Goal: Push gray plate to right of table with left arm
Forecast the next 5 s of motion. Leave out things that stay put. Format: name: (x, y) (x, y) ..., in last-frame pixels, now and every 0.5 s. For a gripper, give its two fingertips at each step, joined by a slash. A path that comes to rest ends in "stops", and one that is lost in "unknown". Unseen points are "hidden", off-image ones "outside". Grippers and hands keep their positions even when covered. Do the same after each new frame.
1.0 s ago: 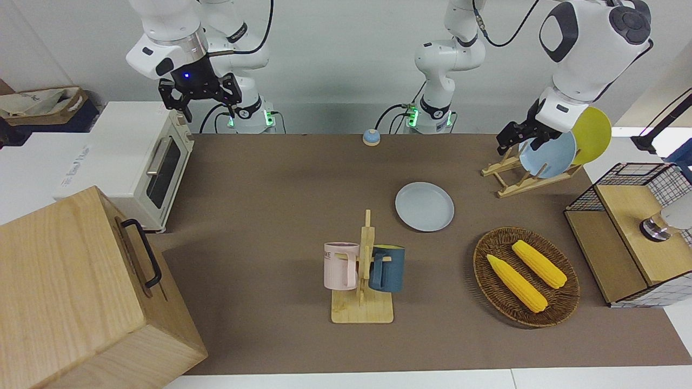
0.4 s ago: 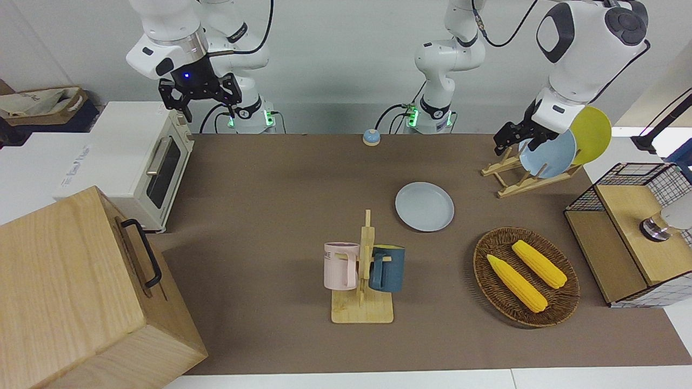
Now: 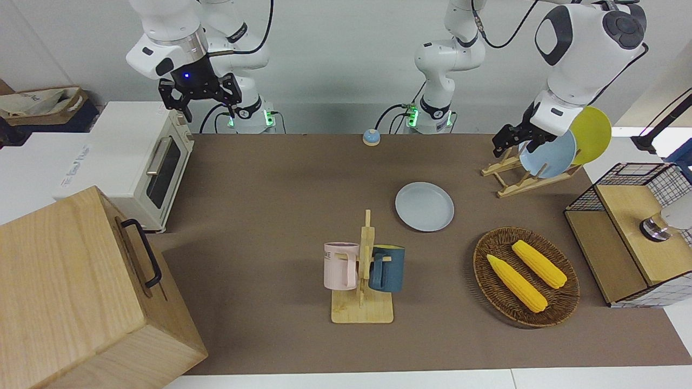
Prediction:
gray plate: (424, 206) (424, 206) (424, 206) (424, 206) (424, 206) (424, 206) (424, 206) (423, 207) (419, 209) (401, 213) (352, 211)
right gripper: (497, 157)/(530, 151) (495, 164)/(526, 158) (480, 186)/(506, 180) (462, 193)/(485, 189) (444, 202)/(453, 200) (438, 204)/(443, 203) (436, 207)/(439, 205) (437, 207)/(440, 206) (435, 203)/(439, 203) (414, 203)/(417, 203) (363, 200)/(367, 200)

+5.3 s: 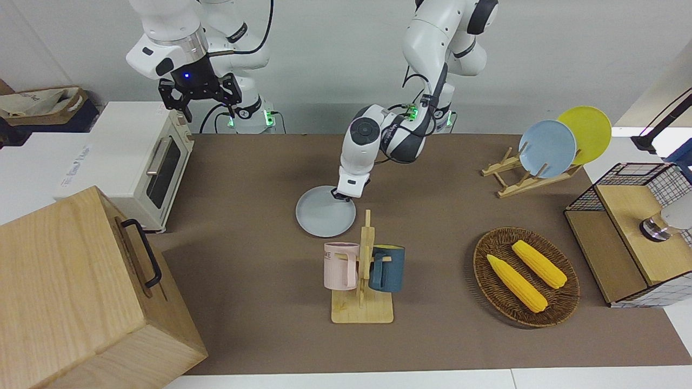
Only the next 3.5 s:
gray plate: (325, 211) (291, 203) (278, 200) (276, 199) stops
right gripper: (336, 199)/(339, 199) (302, 191)/(305, 191) (298, 186)/(307, 184) (308, 184)/(327, 179) (318, 181)/(346, 173) (397, 158)/(431, 150) (471, 135)/(507, 129) (490, 129)/(527, 125)

